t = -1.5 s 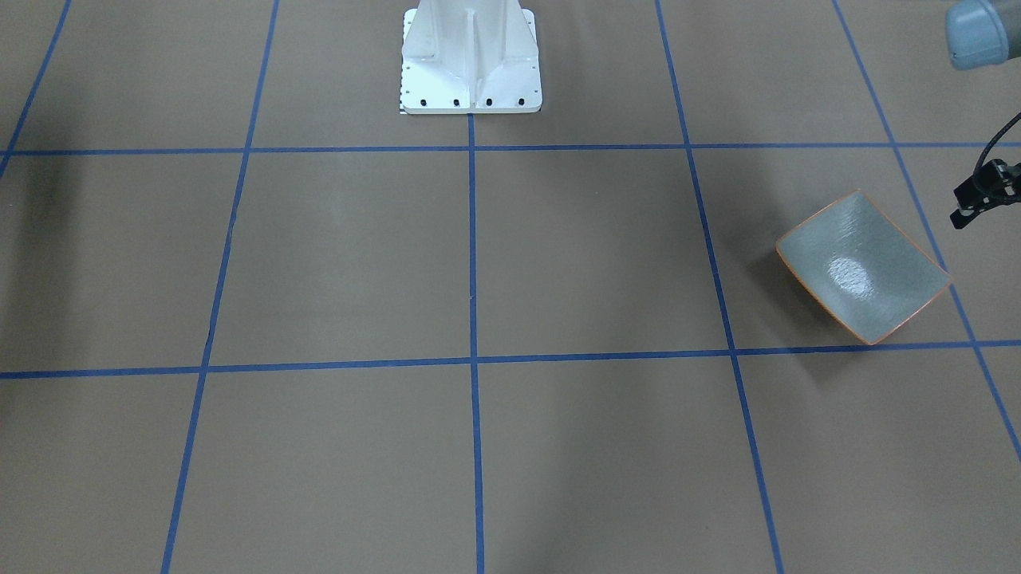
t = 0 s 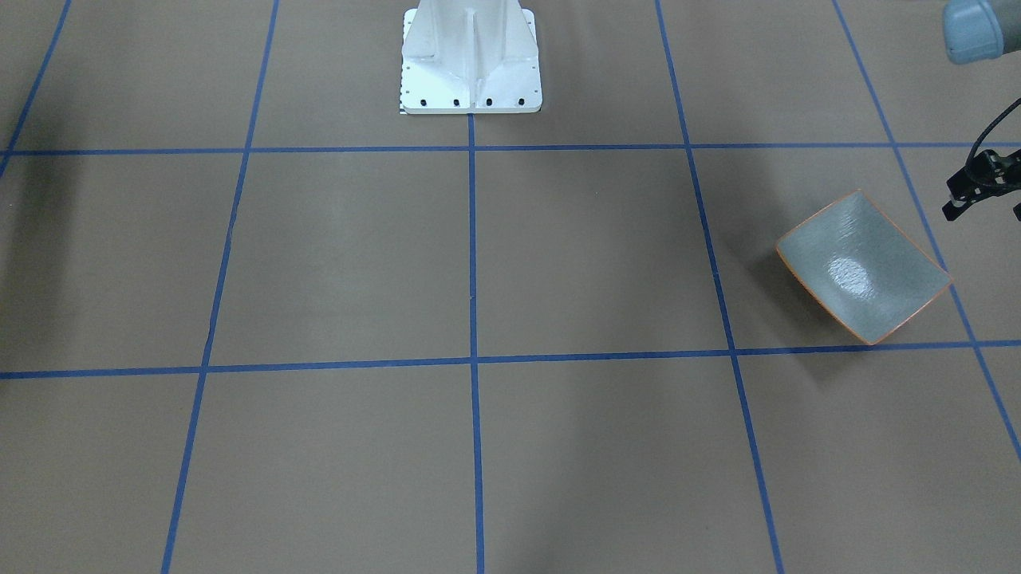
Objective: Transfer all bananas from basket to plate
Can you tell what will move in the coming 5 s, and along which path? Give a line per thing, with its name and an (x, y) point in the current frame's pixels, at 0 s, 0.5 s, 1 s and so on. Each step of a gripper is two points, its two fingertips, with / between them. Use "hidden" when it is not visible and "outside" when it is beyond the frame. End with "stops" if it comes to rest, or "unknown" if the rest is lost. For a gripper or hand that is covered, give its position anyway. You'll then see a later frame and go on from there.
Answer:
robot's left gripper: (1013, 217)/(947, 216) (1011, 218)/(946, 216) (1007, 218)/(942, 216) (1004, 218)/(939, 216) (1003, 215)/(937, 212) (998, 208)/(933, 206) stops

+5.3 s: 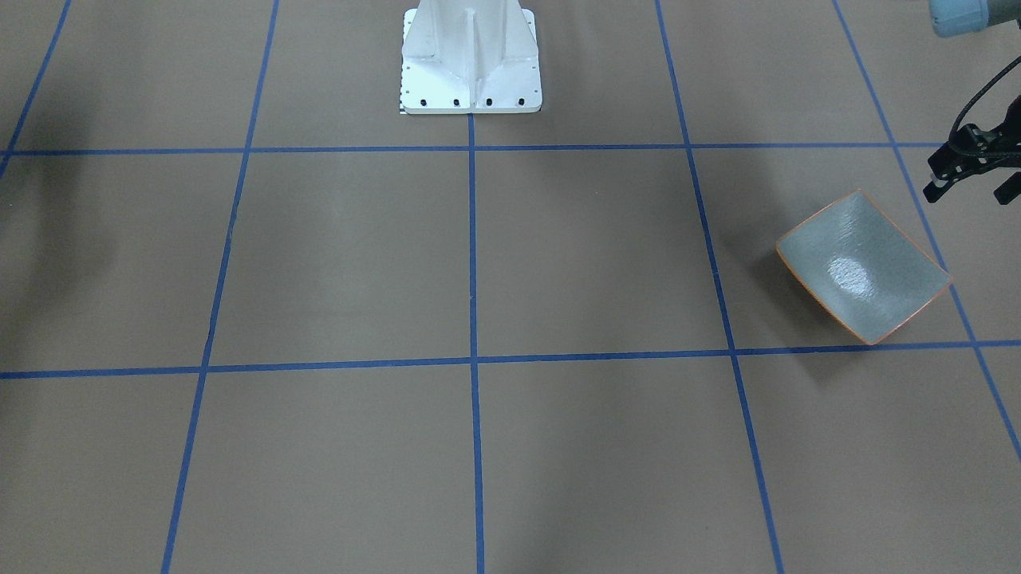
small yellow banana: hidden hidden hidden hidden hidden hidden hidden hidden hidden (242, 348) (315, 331)
robot's left gripper: (994, 201)/(929, 198) (994, 199)/(928, 197) (993, 197)/(928, 195) (993, 196)/(927, 194) (993, 195)/(927, 192) (990, 194)/(925, 192) (982, 199)/(917, 197) (933, 240)/(866, 235) (808, 272)/(741, 257) (713, 289)/(652, 269) (629, 273)/(573, 245)
robot's right gripper: outside outside outside outside outside outside outside outside (48, 347)/(12, 346) (210, 342)/(180, 339) (323, 321)/(297, 320)

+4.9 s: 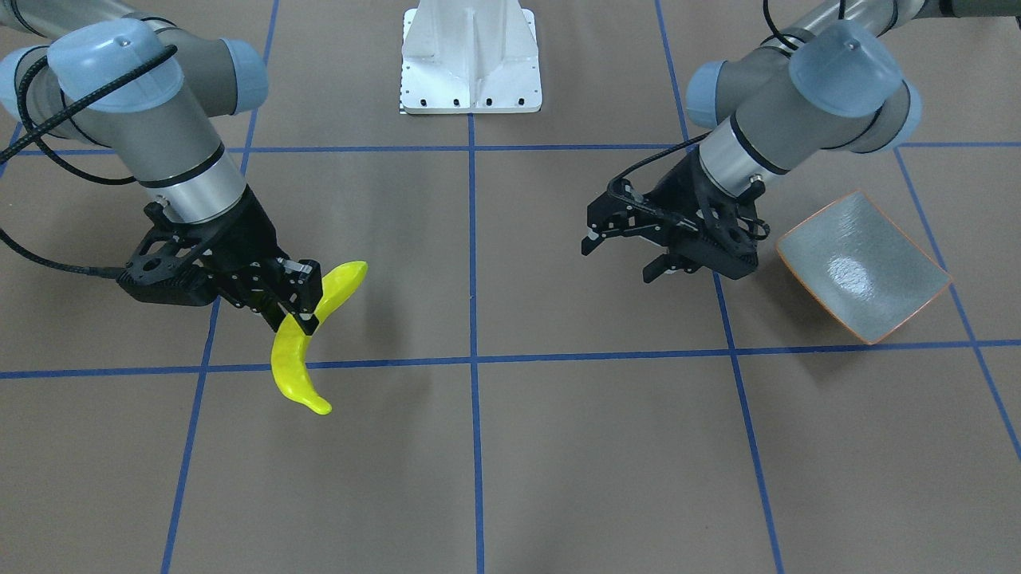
small yellow banana: (303, 336) (375, 303) (446, 269) (468, 256) (479, 248) (483, 244) (485, 240) (488, 236) (489, 235) (491, 234) (549, 240)
robot's left gripper: (643, 277)/(587, 251) (575, 263)/(520, 228) (545, 250)/(493, 211) (529, 234)/(479, 195) (521, 224)/(471, 185) (514, 221)/(469, 184) (507, 217)/(466, 183) (499, 212)/(465, 183) (496, 210)/(466, 182) (490, 206)/(471, 188) (506, 210)/(487, 193)
robot's right gripper: (307, 327)/(280, 325) (391, 285)/(367, 290) (450, 251)/(426, 261) (471, 240)/(448, 251) (476, 233)/(454, 246) (480, 224)/(458, 238) (483, 219)/(461, 234) (485, 218)/(464, 234) (487, 212)/(467, 229) (484, 206)/(465, 224) (477, 179)/(437, 222)

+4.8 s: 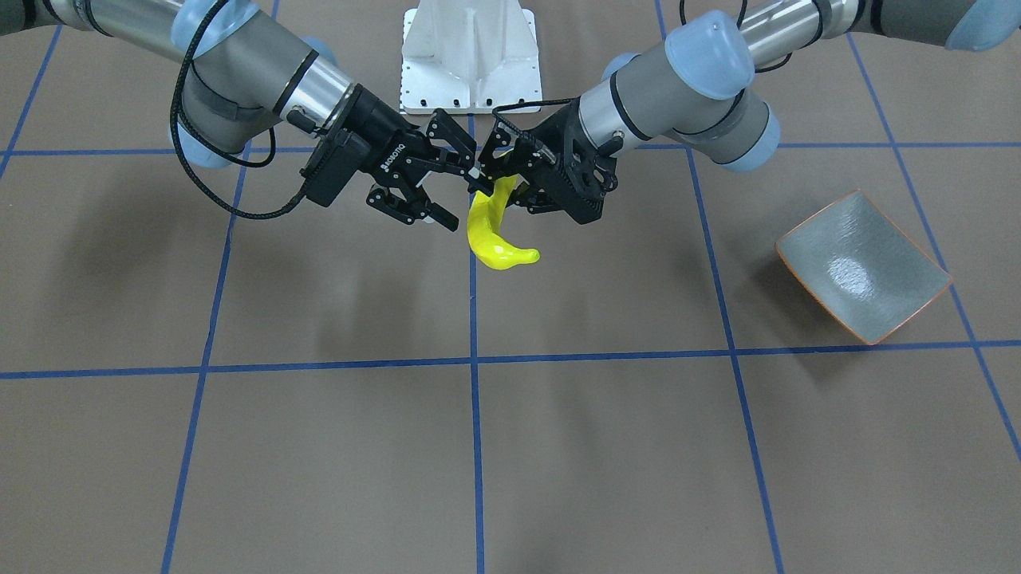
small yellow banana: (491, 233) (622, 249) (752, 264) (856, 275) (888, 274) (904, 274) (890, 279) (875, 278) (861, 275) stops
robot's left gripper: (493, 206)/(473, 189) (551, 212)/(532, 198) (692, 252)/(673, 243) (832, 249)/(812, 245) (884, 244)/(863, 243) (884, 257)/(861, 257) (873, 261)/(850, 260) (866, 261)/(842, 260) (865, 258)/(831, 256) (854, 246)/(815, 239) (841, 256)/(798, 248)
robot's right gripper: (486, 193)/(454, 224) (428, 190)/(387, 233) (308, 246)/(266, 275) (274, 282)/(231, 302) (263, 292)/(220, 309) (264, 294)/(221, 311) (263, 294)/(221, 311) (264, 292)/(222, 309) (250, 286)/(209, 304) (95, 302)/(47, 316) outside

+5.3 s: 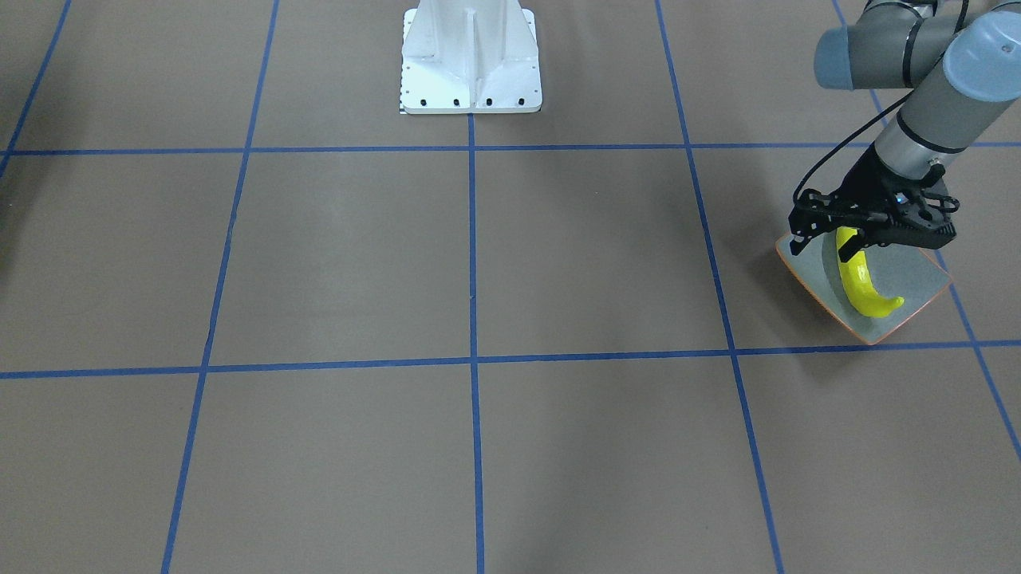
robot's left gripper: (838, 258)/(793, 251) (838, 257)/(791, 251) (838, 257)/(792, 251) (840, 256)/(793, 250) (840, 256)/(794, 249) (840, 255)/(793, 248) (835, 254)/(788, 246) (826, 259)/(777, 250) (800, 281)/(747, 274) (770, 305)/(717, 303) (720, 303)/(667, 303)
robot's right gripper: outside outside outside outside outside outside outside outside outside outside (215, 344)/(190, 341)

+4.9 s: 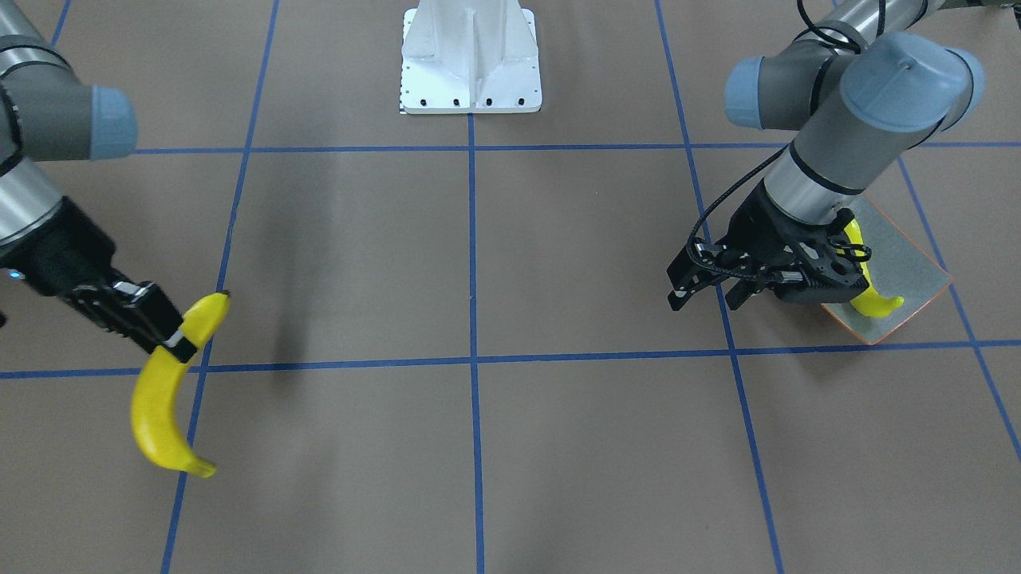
large yellow banana: (168, 386) (281, 332) (375, 282) (422, 242) (436, 219) (450, 196) (461, 182) (471, 179) (493, 184) (515, 188) (561, 200)
robot's left gripper: (729, 305)/(677, 304) (688, 299)/(638, 299) (618, 268)/(574, 261) (559, 229)/(520, 219) (538, 223)/(502, 213) (513, 222)/(476, 211) (492, 215)/(454, 202) (480, 211)/(445, 199) (465, 208)/(446, 202) (468, 207)/(449, 201) (549, 232)/(531, 226)
robot's right gripper: (177, 356)/(152, 352) (323, 297)/(302, 299) (384, 250)/(367, 257) (431, 207)/(417, 219) (443, 175)/(432, 190) (452, 157)/(443, 174) (460, 151)/(451, 169) (466, 146)/(457, 164) (465, 141)/(455, 163) (455, 126)/(439, 166) (375, 165)/(364, 199)

